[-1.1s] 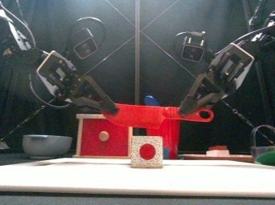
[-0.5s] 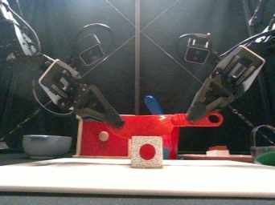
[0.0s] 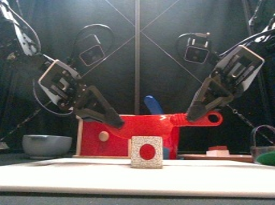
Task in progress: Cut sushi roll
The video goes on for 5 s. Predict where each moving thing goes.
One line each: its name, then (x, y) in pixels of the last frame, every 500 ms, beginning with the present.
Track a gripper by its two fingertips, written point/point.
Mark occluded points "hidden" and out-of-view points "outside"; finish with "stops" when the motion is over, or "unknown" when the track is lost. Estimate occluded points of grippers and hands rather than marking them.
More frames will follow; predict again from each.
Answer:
red plastic knife: (160, 125) (158, 125) (159, 146) (160, 129) (165, 119) (166, 124) (166, 130) (167, 136) (171, 142) (169, 109) (170, 114)
left gripper: (122, 126)/(122, 124) (120, 128)/(119, 126) (120, 147)/(119, 144) (123, 130)/(122, 128) (124, 121)/(123, 119) (124, 127)/(123, 125) (124, 134)/(123, 131) (124, 140)/(123, 137) (126, 145)/(125, 142) (125, 110)/(125, 108) (122, 114)/(121, 111)
right gripper: (190, 120)/(188, 118) (187, 121)/(186, 119) (190, 142)/(189, 140) (189, 126)/(188, 124) (196, 112)/(195, 110) (198, 117)/(196, 115) (199, 123)/(197, 120) (201, 129)/(199, 126) (208, 136)/(205, 133) (206, 105)/(204, 103) (209, 111)/(206, 108)

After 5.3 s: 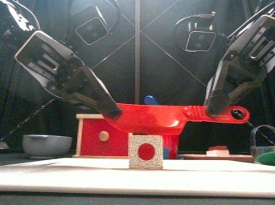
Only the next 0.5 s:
red plastic knife: (170, 117) (171, 130)
left gripper: (119, 116)/(119, 113) (119, 130)/(119, 127)
right gripper: (210, 114)/(207, 111) (214, 125)/(210, 122)

